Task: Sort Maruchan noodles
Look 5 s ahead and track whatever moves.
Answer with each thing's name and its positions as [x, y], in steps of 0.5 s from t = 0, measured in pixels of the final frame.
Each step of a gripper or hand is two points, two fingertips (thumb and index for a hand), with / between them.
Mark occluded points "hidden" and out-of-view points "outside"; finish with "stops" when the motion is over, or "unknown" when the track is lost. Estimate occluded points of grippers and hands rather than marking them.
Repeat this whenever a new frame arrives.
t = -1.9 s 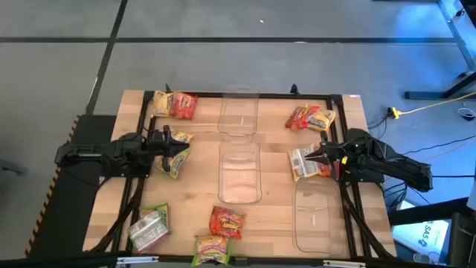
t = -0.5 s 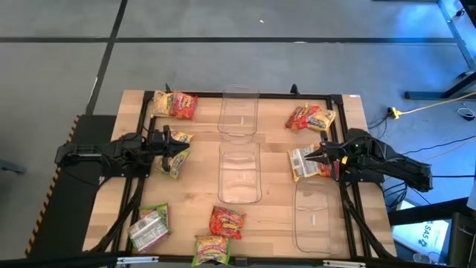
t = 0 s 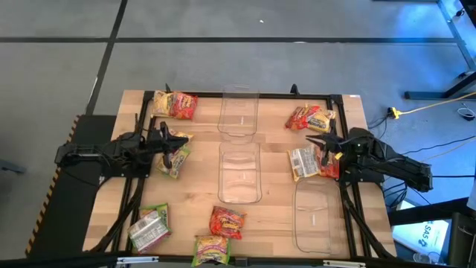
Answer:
red noodle packet: [301, 118] [301, 118] [301, 118] [301, 118] [301, 118] [301, 118] [301, 117] [299, 115] [293, 111] [290, 113] [290, 116]
robot's left gripper: [188, 138]/[189, 139] [182, 130]/[182, 130] [182, 126]/[182, 126] [182, 124]/[182, 125] [182, 124]/[182, 124] [182, 124]/[182, 124] stops
robot's right gripper: [305, 138]/[305, 138] [306, 133]/[306, 133] [310, 118]/[310, 117] [303, 109]/[305, 108] [302, 119]/[313, 117] [298, 117]/[310, 116] [300, 117]/[305, 116] [300, 112]/[300, 112] [294, 109]/[294, 109] [289, 112]/[289, 112] [292, 107]/[301, 103]

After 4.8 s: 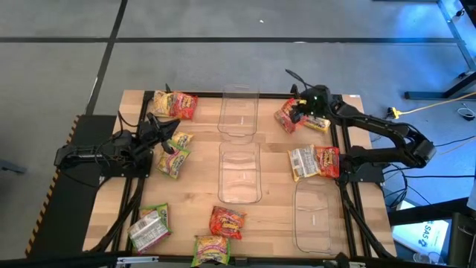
red noodle packet: [290, 115] [290, 116] [290, 116] [290, 114] [285, 103] [269, 87] [247, 75] [238, 87] [238, 93] [239, 97] [239, 98]
clear plastic container: [317, 217] [317, 212] [317, 207] stops
human hand: outside outside outside outside outside outside outside [266, 260]/[263, 251] [264, 255]/[261, 244] [260, 249]/[260, 236] [258, 248]/[258, 231]
robot's right gripper: [292, 106]/[296, 103] [289, 112]/[299, 108] [287, 118]/[294, 115] [288, 116]/[290, 115] [287, 102]/[289, 101] [272, 92]/[273, 89] [248, 75]/[249, 72] [240, 92]/[240, 90] [240, 97]/[239, 94] stops

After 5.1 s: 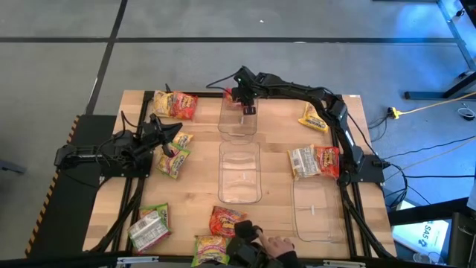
robot's left gripper: [182, 124]/[183, 125] [182, 124]/[183, 125] [182, 124]/[183, 125] [187, 132]/[187, 133] [197, 138]/[197, 138] stops
robot's right gripper: [241, 100]/[240, 93] [244, 97]/[243, 89] [266, 104]/[268, 97] [289, 119]/[292, 113] [305, 126]/[310, 122] [317, 145]/[326, 139] [321, 153]/[330, 143] [321, 158]/[329, 150] [322, 157]/[324, 155] [322, 140]/[322, 140] [322, 147]/[326, 143]

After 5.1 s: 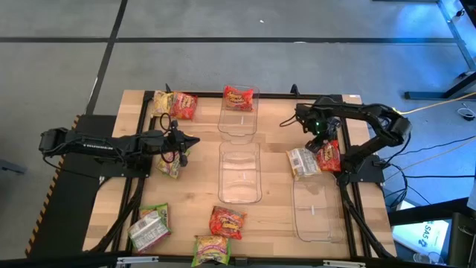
red noodle packet: [328, 156] [328, 157] [328, 159] [322, 146] [311, 137] [309, 135] [309, 134] [304, 134] [299, 134] [295, 128] [295, 127]
yellow noodle packet with white label: [303, 162] [303, 163] [303, 163] [300, 162] [297, 159] [296, 159] stops
robot's right gripper: [323, 150]/[329, 143] [323, 155]/[331, 145] [325, 152]/[326, 151] [318, 138]/[318, 138] [299, 128]/[299, 128] [304, 126]/[313, 118] [308, 136]/[319, 129] [301, 136]/[306, 133] [300, 132]/[300, 132] [295, 124]/[295, 124] [293, 126]/[295, 123]

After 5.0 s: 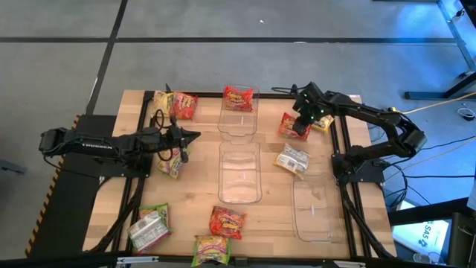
red noodle packet: [295, 127] [295, 124] [295, 124] [295, 124] [294, 127] [292, 130] [289, 133] [287, 126] [272, 112] [248, 100] [243, 99]
robot's right gripper: [293, 126]/[295, 123] [290, 122]/[298, 110] [294, 116]/[304, 107] [292, 126]/[301, 118] [287, 134]/[293, 125] [286, 136]/[293, 128] [283, 139]/[286, 136] [284, 129]/[287, 126] [273, 112]/[275, 107] [249, 101]/[251, 95] [238, 101]/[239, 96]

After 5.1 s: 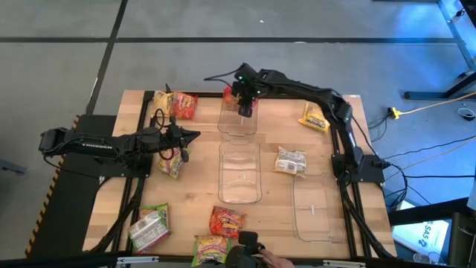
red noodle packet: [242, 99] [241, 103] [240, 106] stops
human hand: [254, 256]/[260, 249] [251, 253]/[257, 246] [249, 250]/[255, 241] [250, 250]/[256, 240] [253, 252]/[259, 240] outside outside outside outside outside outside
robot's left gripper: [201, 133]/[201, 133] [201, 133]/[201, 133] [201, 132]/[201, 133] [201, 132]/[201, 133] [201, 132]/[201, 133] [201, 132]/[202, 137] [212, 161]/[212, 167] [208, 197]/[207, 204] [202, 205]/[201, 211] [206, 213]/[205, 220] [208, 213]/[208, 219]
robot's right gripper: [239, 103]/[240, 98] [238, 108]/[239, 102] [238, 110]/[239, 102] [236, 110]/[237, 99] [242, 106]/[244, 95] [258, 123]/[260, 112] [263, 147]/[265, 135] [259, 182]/[258, 169] [255, 217]/[253, 203] [255, 226]/[255, 213] [248, 223]/[253, 210]

